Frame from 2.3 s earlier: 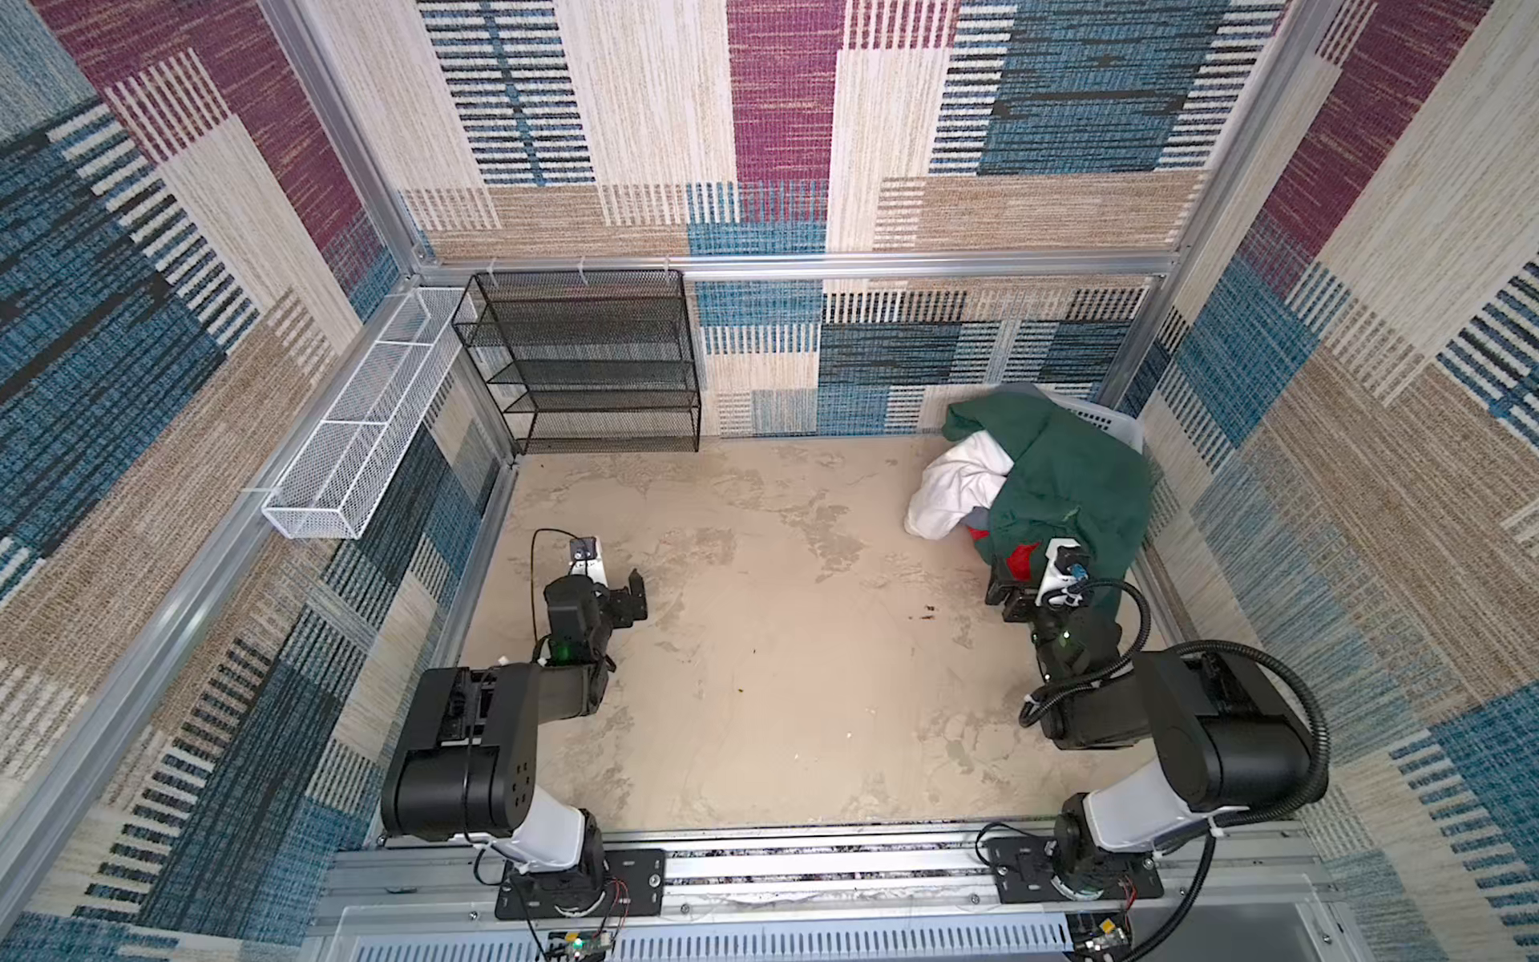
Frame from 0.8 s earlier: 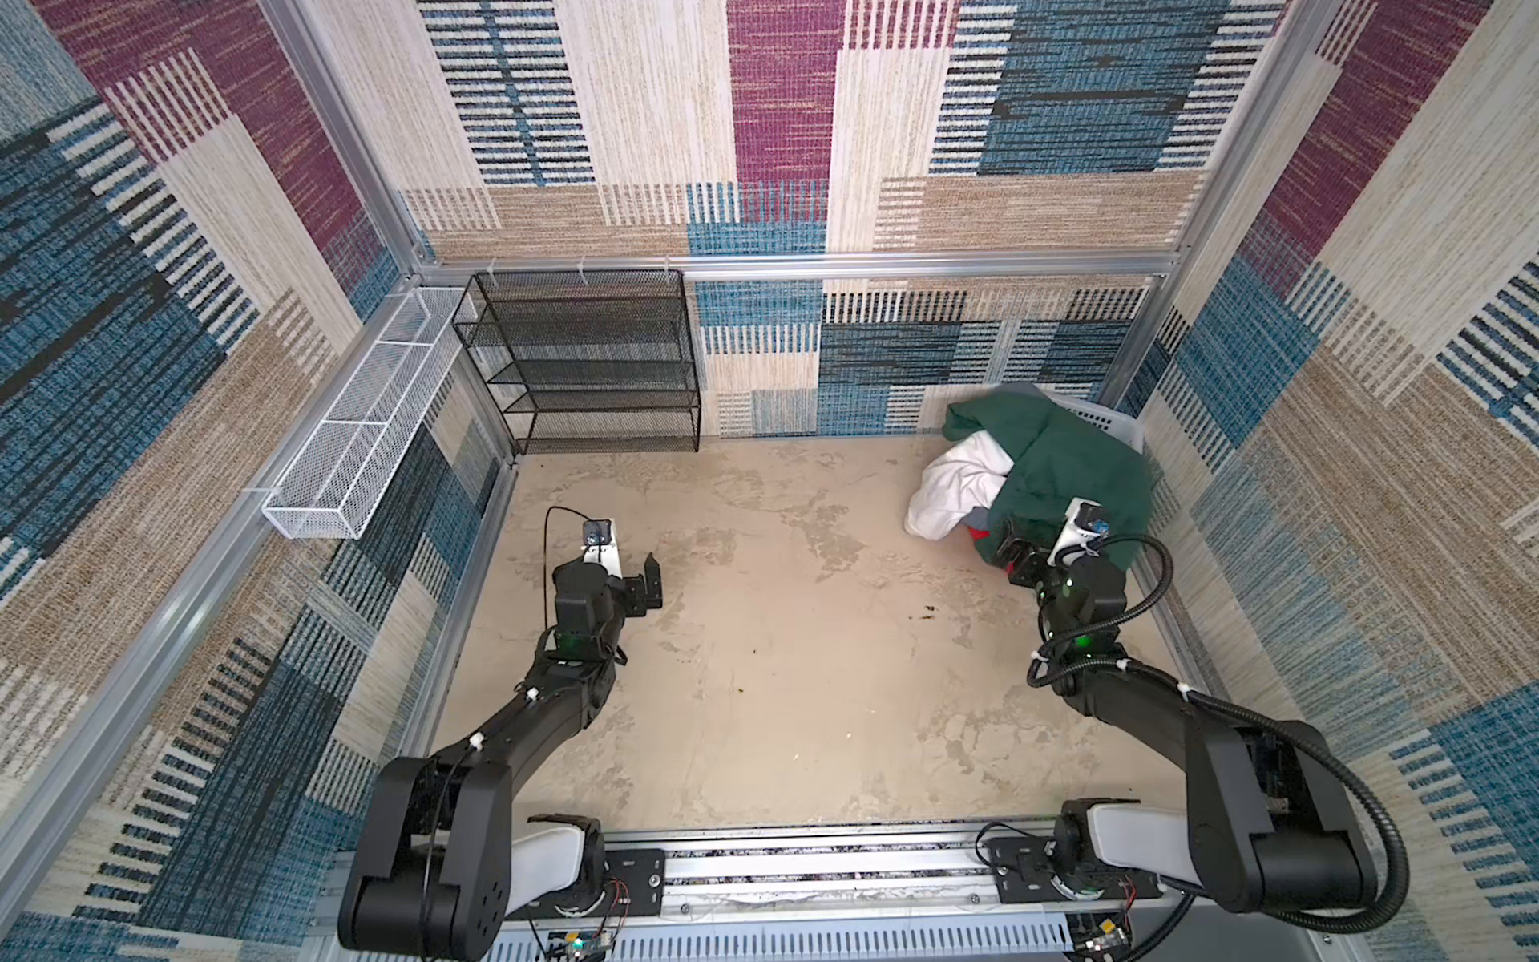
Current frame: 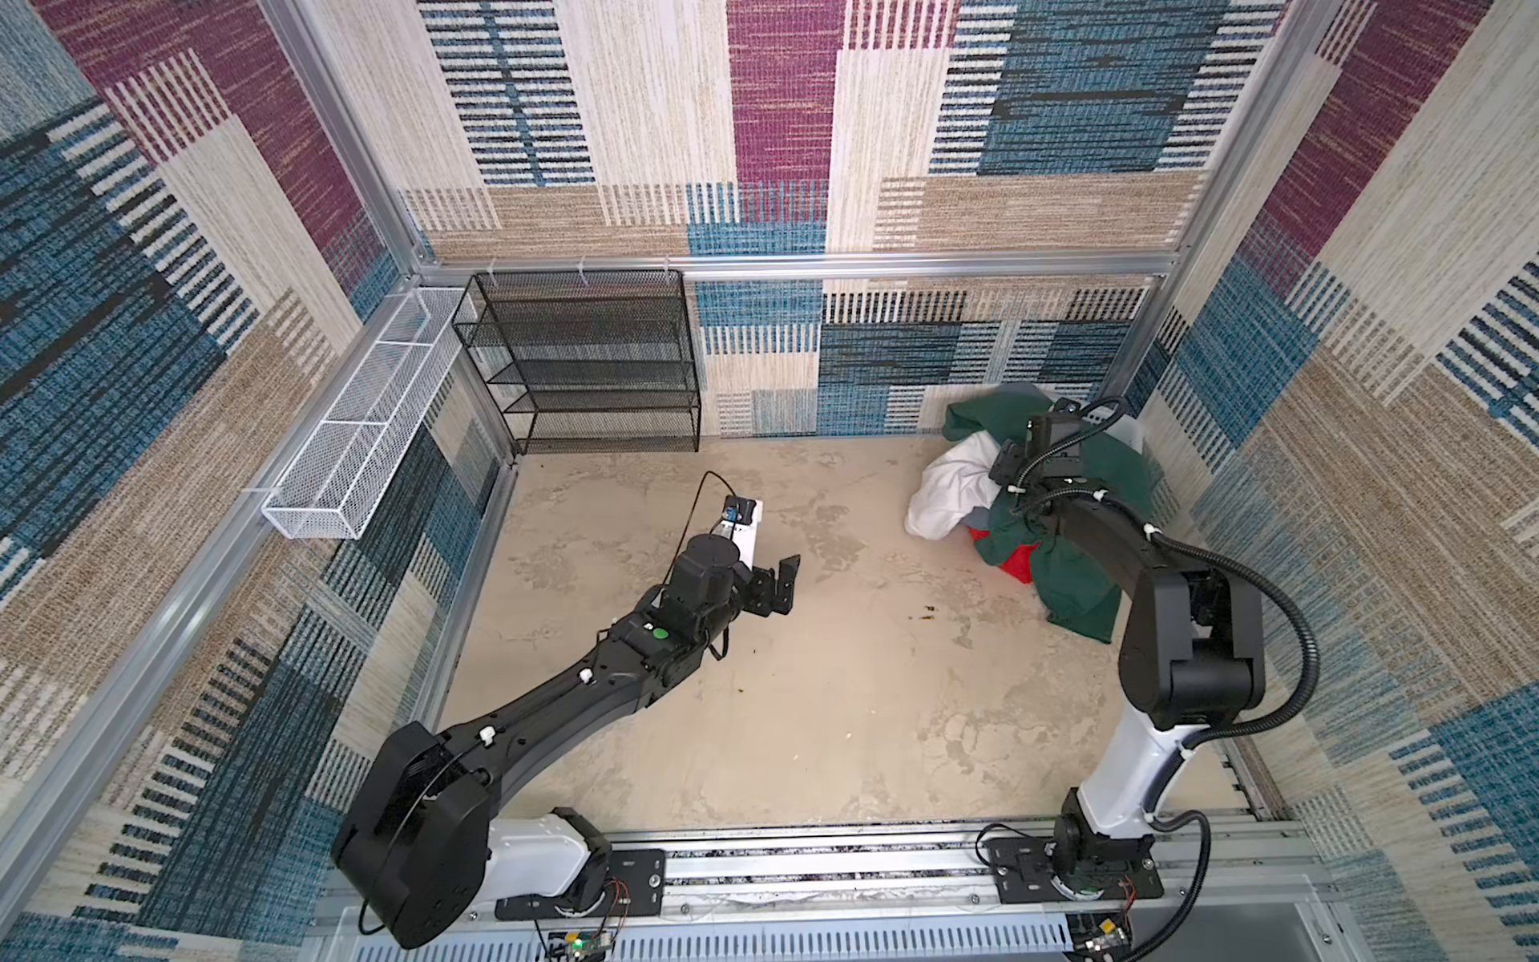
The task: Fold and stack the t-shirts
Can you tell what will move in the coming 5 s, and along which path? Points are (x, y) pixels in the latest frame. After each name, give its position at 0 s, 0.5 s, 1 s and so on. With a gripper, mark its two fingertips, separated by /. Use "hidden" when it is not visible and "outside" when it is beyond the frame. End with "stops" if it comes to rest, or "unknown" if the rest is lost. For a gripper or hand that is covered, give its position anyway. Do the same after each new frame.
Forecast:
dark green t-shirt: (1058, 500) (1058, 500) (1058, 500) (1058, 500) (1058, 500) (1050, 508) (1039, 517) (1036, 522) (1041, 517) stops
right gripper: (996, 457)/(1039, 452) (1005, 471)/(1048, 467) (1015, 486)/(1058, 481) (1026, 487)/(1060, 484) (1037, 488)/(1062, 488) (1030, 484)/(1051, 483) (1020, 480)/(1037, 476) (1012, 516)/(1027, 510) (1012, 572)/(1028, 564) (1014, 599)/(1031, 589) (1041, 550)/(1057, 540)

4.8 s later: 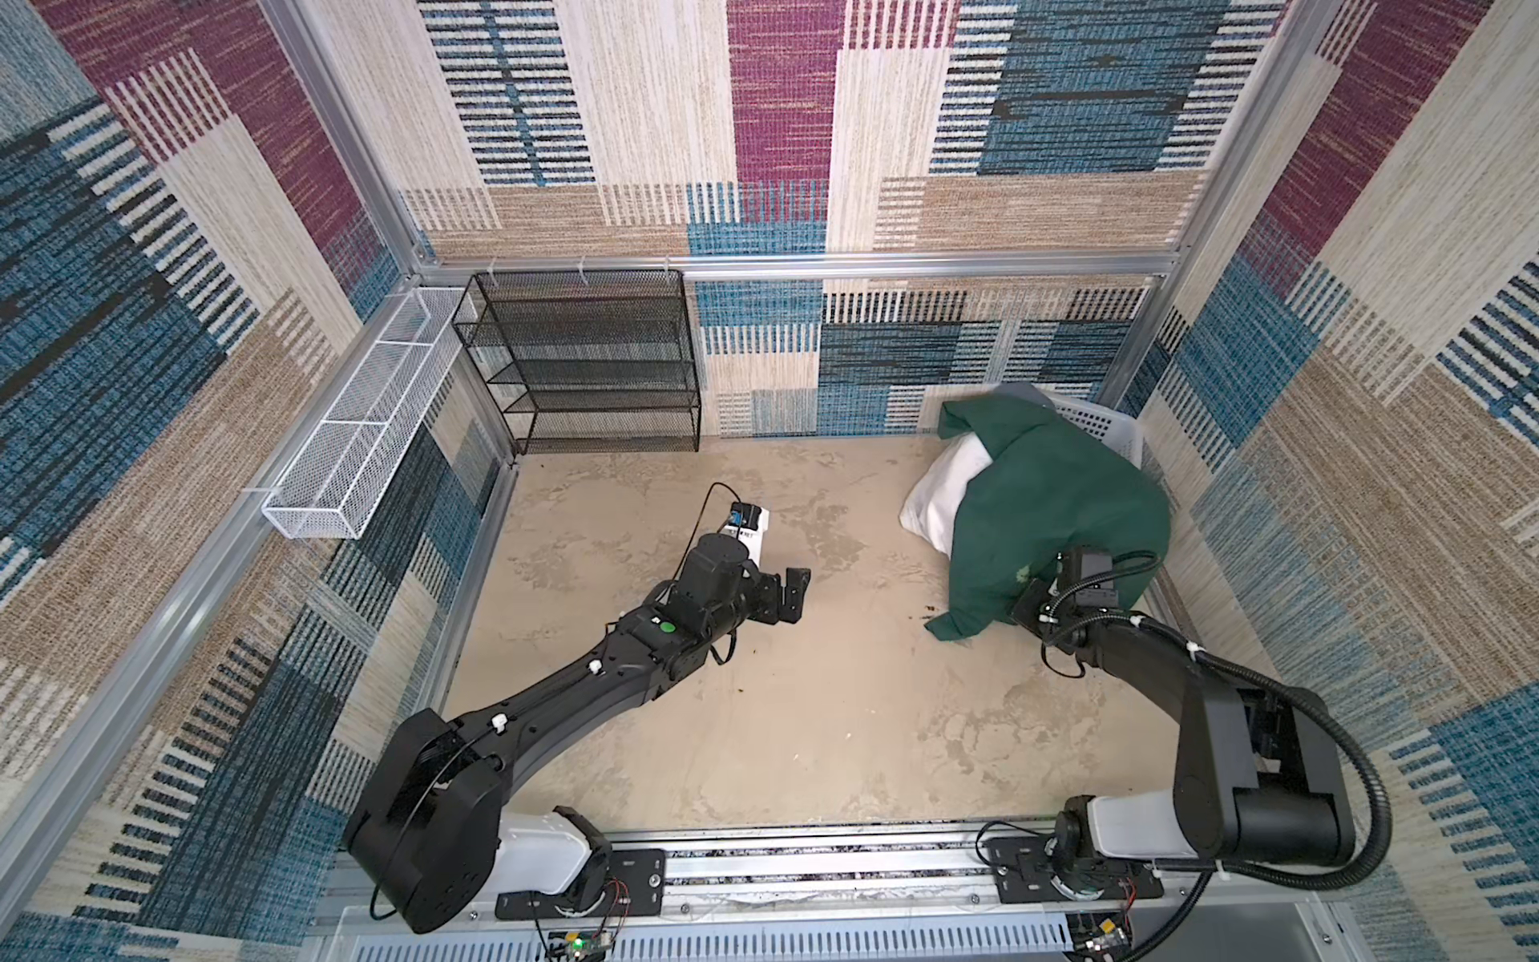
dark green t-shirt: (1044, 515) (1008, 489) (851, 459) (833, 552) (832, 558) (845, 546) (855, 525) (759, 561) (624, 651) stops
white t-shirt: (955, 491) (968, 504) (1012, 500) (1017, 498) (1017, 498) (1017, 498) (1013, 497) (995, 496) (991, 500) (991, 498) (1000, 515)
left gripper: (738, 558)/(806, 570) (724, 556)/(792, 566) (666, 556)/(736, 558) (641, 571)/(738, 576) (706, 579)/(781, 589) (762, 568)/(798, 579) (749, 511)/(764, 515) (643, 466)/(657, 466) (658, 503)/(675, 503) (679, 519)/(696, 519) (693, 520)/(709, 520)
right gripper: (1020, 599)/(1036, 589) (1014, 477)/(1028, 468) (769, 358)/(784, 354) (821, 426)/(865, 423) (933, 497)/(982, 495) (960, 529)/(1009, 526) (954, 527)/(1004, 522) (960, 505)/(1007, 503) (953, 459)/(991, 457) (946, 471)/(971, 467) (955, 497)/(974, 492)

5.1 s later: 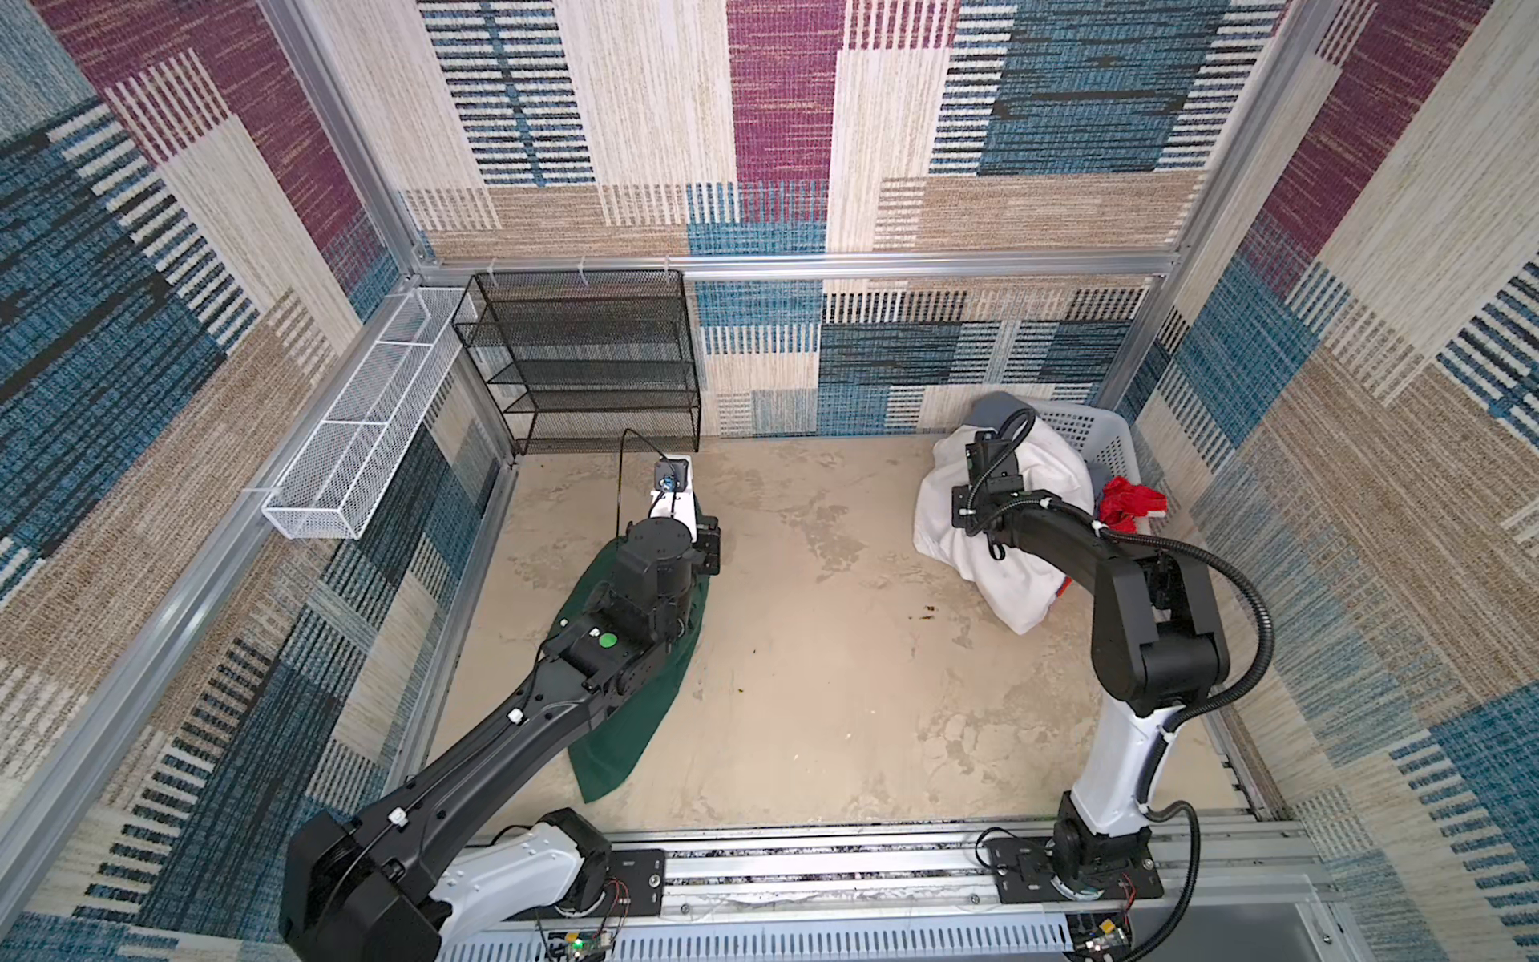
dark green t-shirt: (630, 659) (675, 611) (721, 563) (778, 552) (780, 566) (767, 570) (788, 569) (818, 568) (806, 610) stops
blue-grey t-shirt: (1012, 428) (1023, 437) (1033, 447) stops
left gripper: (695, 519)/(712, 519) (711, 471)/(727, 472) (726, 423)/(741, 425) (718, 447)/(733, 450) (681, 506)/(695, 509) (650, 513)/(665, 513) (655, 540)/(670, 541) (669, 575)/(683, 577) (633, 603)/(665, 605) (594, 582)/(654, 584) (637, 596)/(678, 596)
right gripper: (957, 503)/(976, 498) (938, 529)/(964, 524) (918, 556)/(952, 550) (892, 585)/(932, 578) (860, 597)/(895, 592) (858, 574)/(876, 569) (908, 564)/(922, 558) (969, 560)/(984, 553) (899, 580)/(921, 574) (818, 493)/(854, 488) (849, 512)/(870, 510)

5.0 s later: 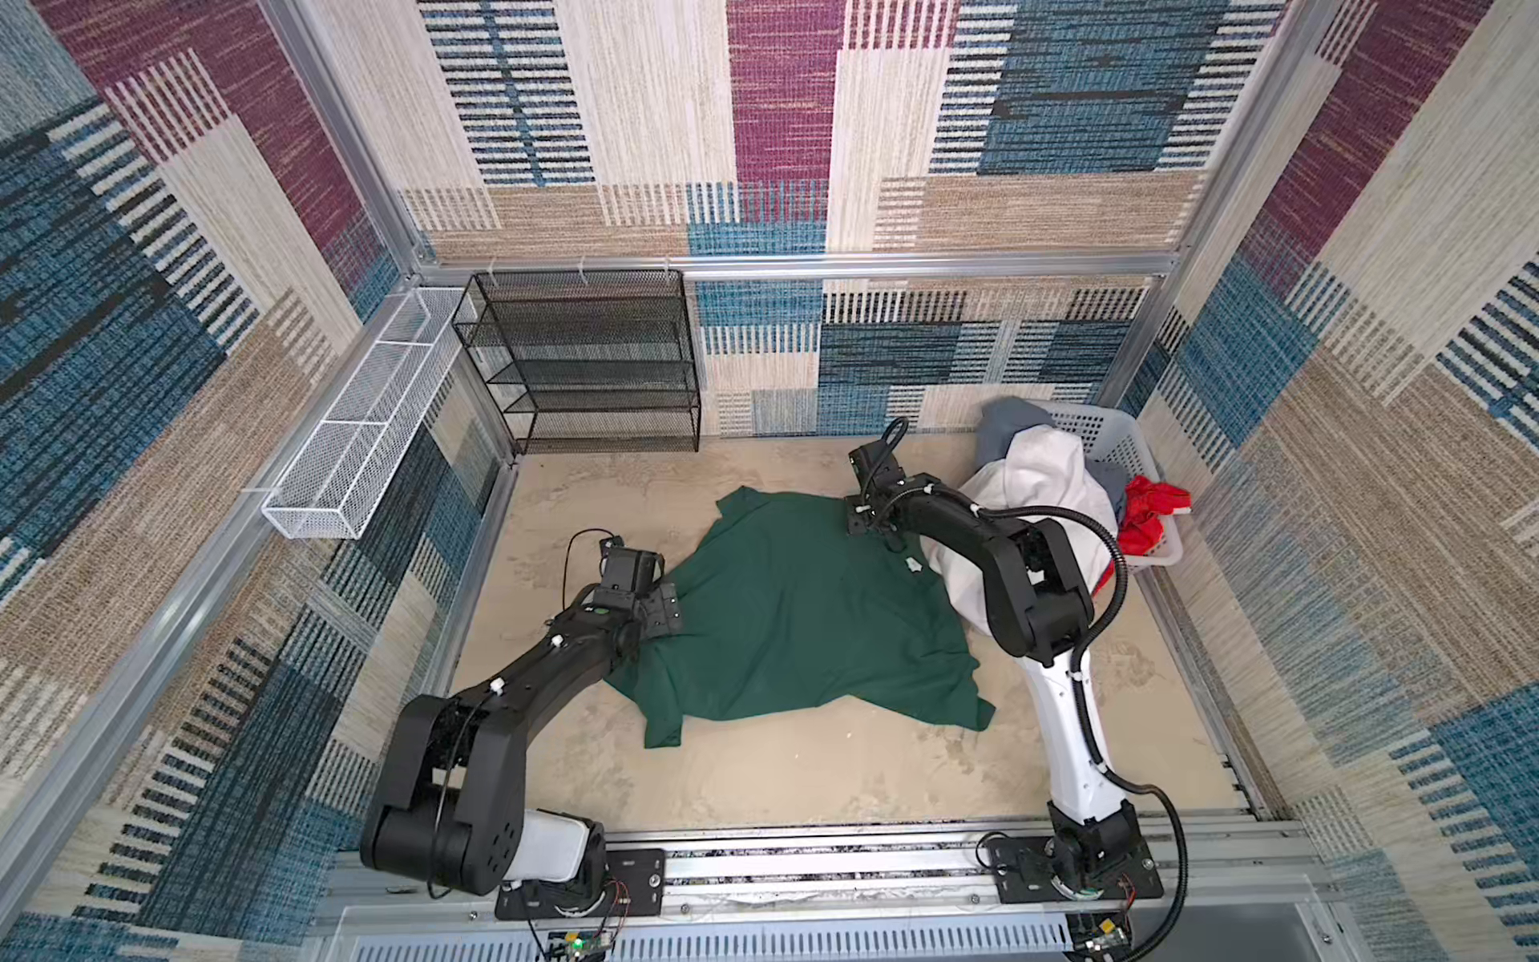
dark green t-shirt: (803, 616) (813, 604) (816, 600) (820, 597) (822, 594) (822, 594) (818, 593) (804, 585) stops
left gripper: (637, 596)/(678, 596) (659, 594)/(673, 589) (654, 589)/(670, 581) (649, 584)/(666, 574) (645, 582)/(664, 570) (646, 586)/(665, 574) (649, 556)/(666, 547) (639, 505)/(664, 500) (637, 544)/(681, 545) (637, 615)/(683, 617) (631, 625)/(665, 625)
right gripper: (849, 512)/(870, 510) (861, 500)/(875, 498) (872, 496)/(888, 493) (883, 492)/(901, 488) (884, 496)/(906, 491) (846, 534)/(879, 525) (828, 566)/(862, 551) (819, 576)/(854, 560) (851, 591)/(885, 577) (897, 619)/(931, 605) (915, 628)/(943, 614)

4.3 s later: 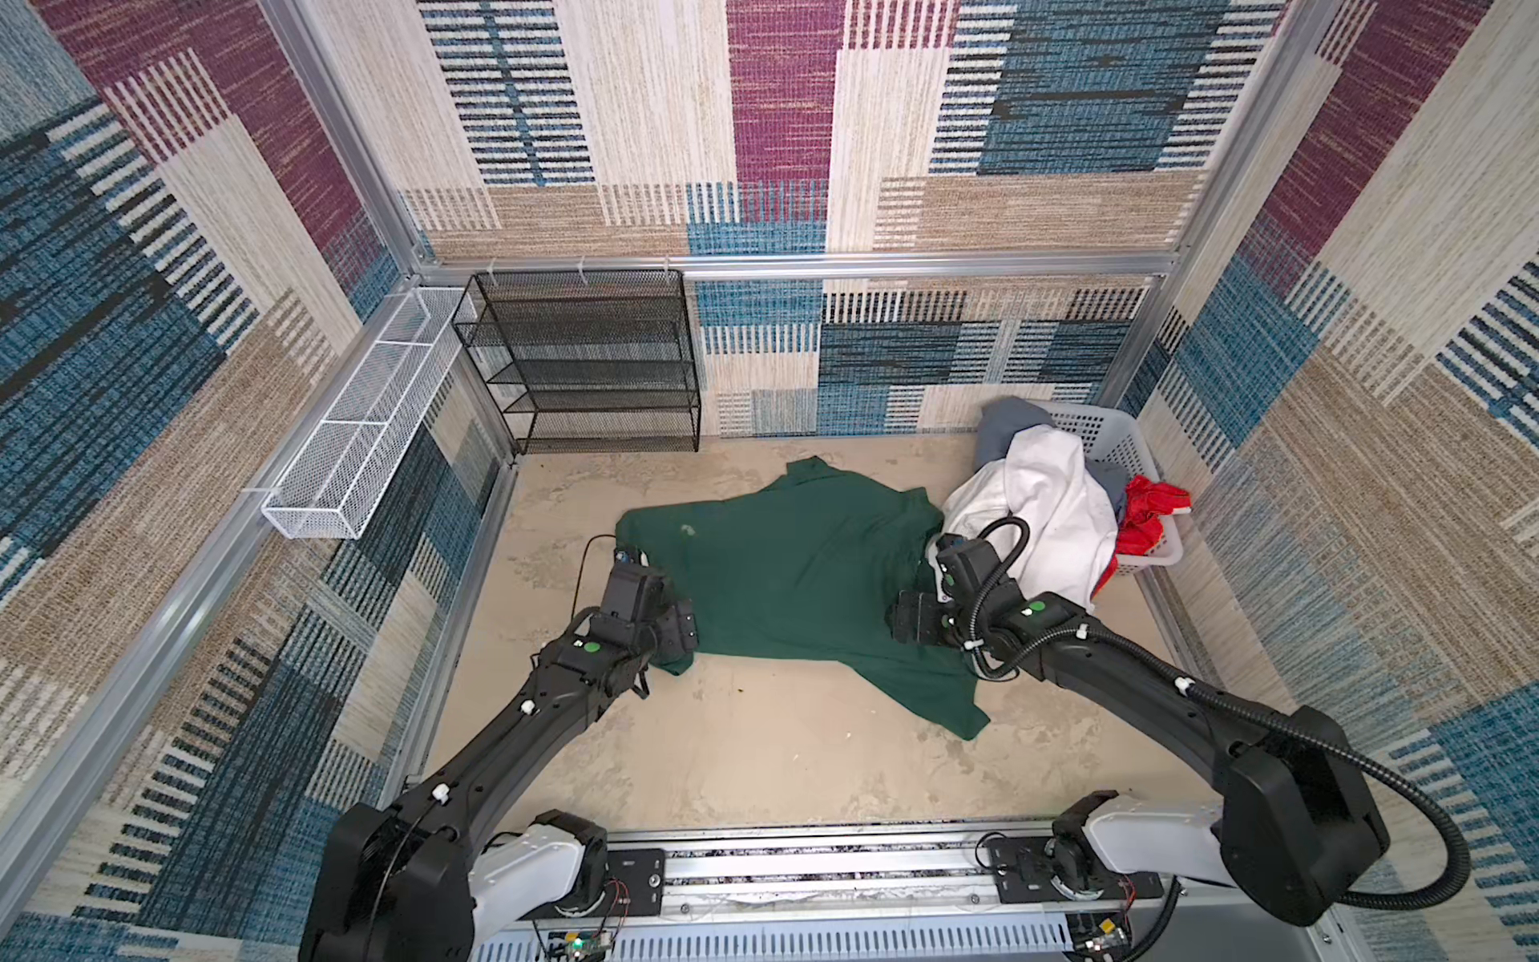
dark green t-shirt: (801, 580) (797, 580) (794, 581) (790, 585) (786, 599) stops
left gripper: (640, 611)/(690, 613) (634, 621)/(672, 622) (628, 631)/(654, 630) (619, 641)/(638, 639) (599, 649)/(628, 646) (579, 657)/(618, 653) (595, 592)/(635, 587) (595, 545)/(635, 537) (594, 536)/(635, 522) (589, 512)/(628, 498) (594, 505)/(630, 491)
right gripper: (890, 616)/(926, 601) (908, 624)/(938, 611) (926, 633)/(950, 620) (937, 634)/(958, 622) (922, 604)/(949, 594) (907, 574)/(940, 566) (875, 478)/(909, 474) (875, 469)/(907, 467) (887, 483)/(911, 483) (892, 457)/(907, 457) (892, 479)/(907, 476)

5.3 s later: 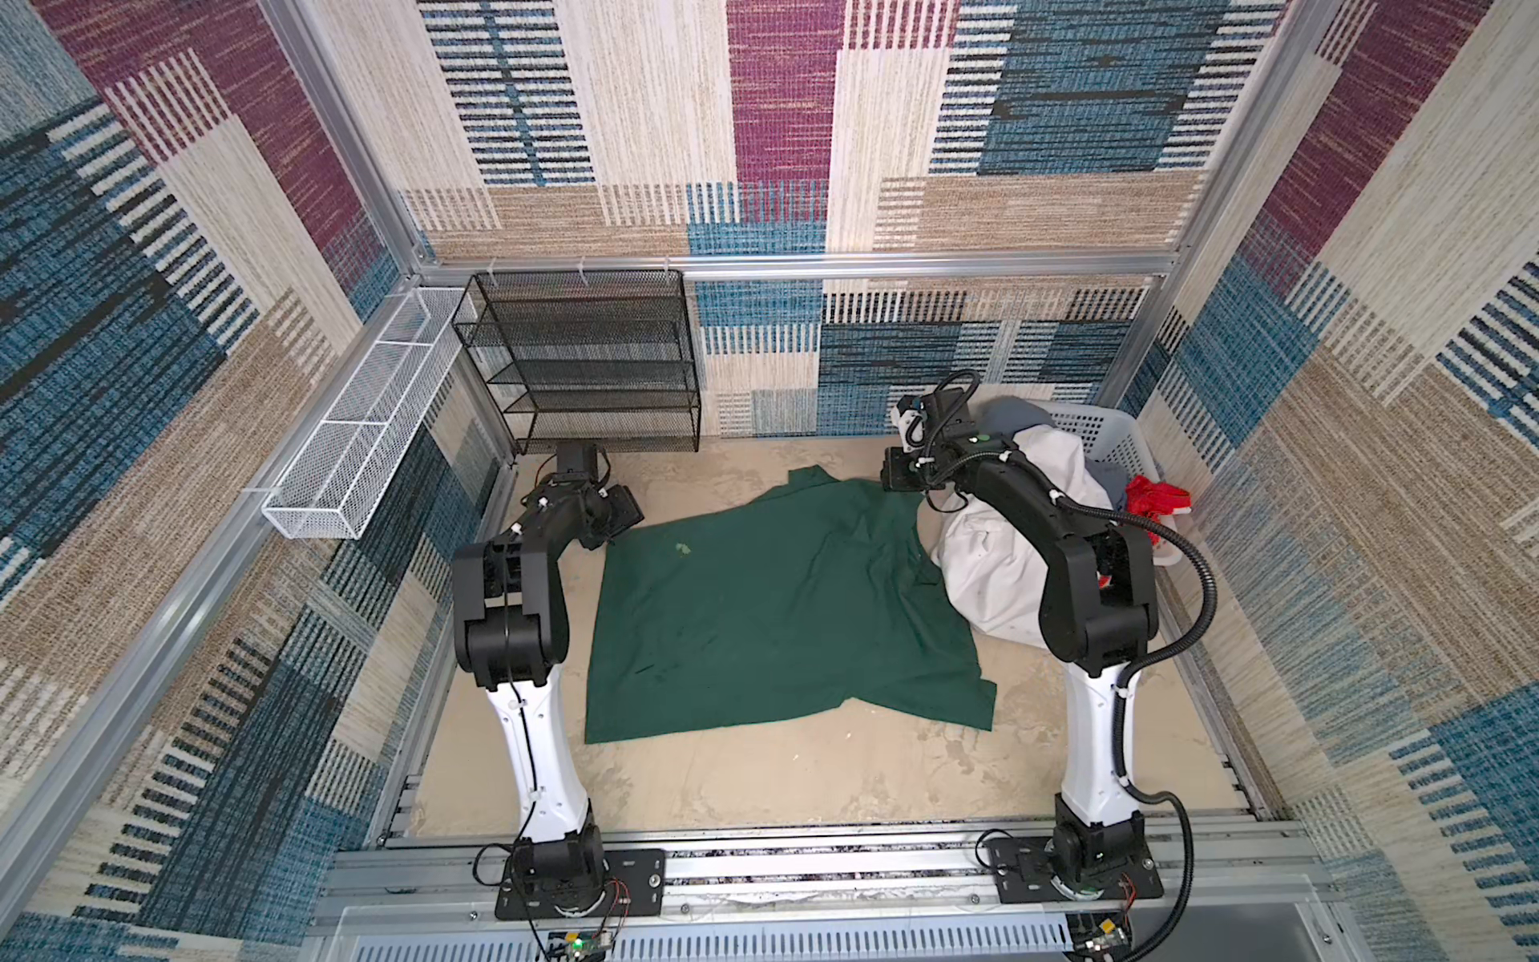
left gripper: (606, 524)/(635, 505) (623, 536)/(642, 522) (625, 522)/(642, 510) (608, 558)/(635, 544) (601, 560)/(637, 546) (604, 556)/(640, 541) (604, 555)/(639, 541) (604, 554)/(638, 541) (604, 553)/(637, 541) (612, 554)/(646, 543) (620, 555)/(655, 545)
right gripper: (885, 474)/(902, 471) (880, 467)/(897, 467) (895, 469)/(909, 469) (907, 551)/(921, 546) (832, 488)/(866, 483) (803, 493)/(827, 498) (804, 515)/(825, 520) (805, 536)/(822, 543) (806, 558)/(820, 565) (811, 584)/(831, 582) (816, 610)/(842, 599)

